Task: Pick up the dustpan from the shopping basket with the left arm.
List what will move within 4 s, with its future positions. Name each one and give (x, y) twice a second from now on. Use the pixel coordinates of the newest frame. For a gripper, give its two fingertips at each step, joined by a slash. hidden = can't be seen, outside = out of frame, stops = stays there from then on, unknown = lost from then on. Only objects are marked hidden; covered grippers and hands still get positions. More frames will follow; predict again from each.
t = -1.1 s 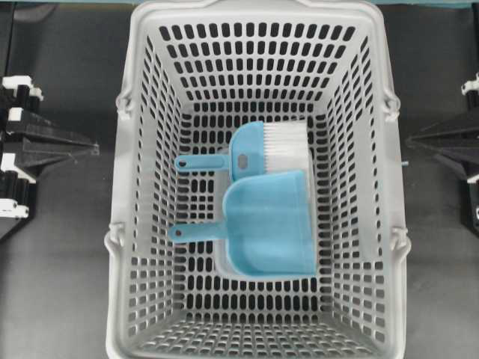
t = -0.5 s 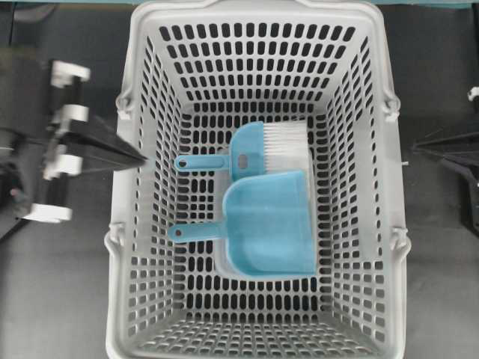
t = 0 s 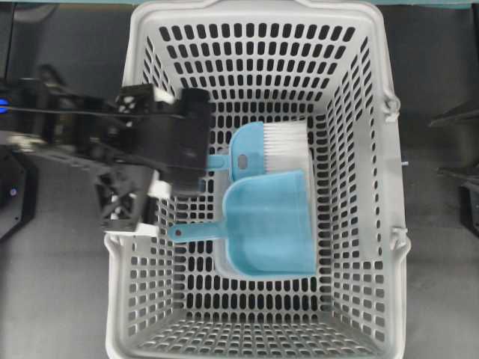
blue plastic dustpan: (257, 225) (257, 225) (256, 228) (254, 232) (266, 210) (277, 174) (278, 168) (276, 171) (274, 174)
robot's left gripper: (190, 174)/(189, 188) (208, 177)/(202, 234) (206, 199)/(201, 251) (212, 220)/(210, 240) (225, 194)/(224, 217) (229, 165)/(228, 189) (225, 165)/(225, 189) stops

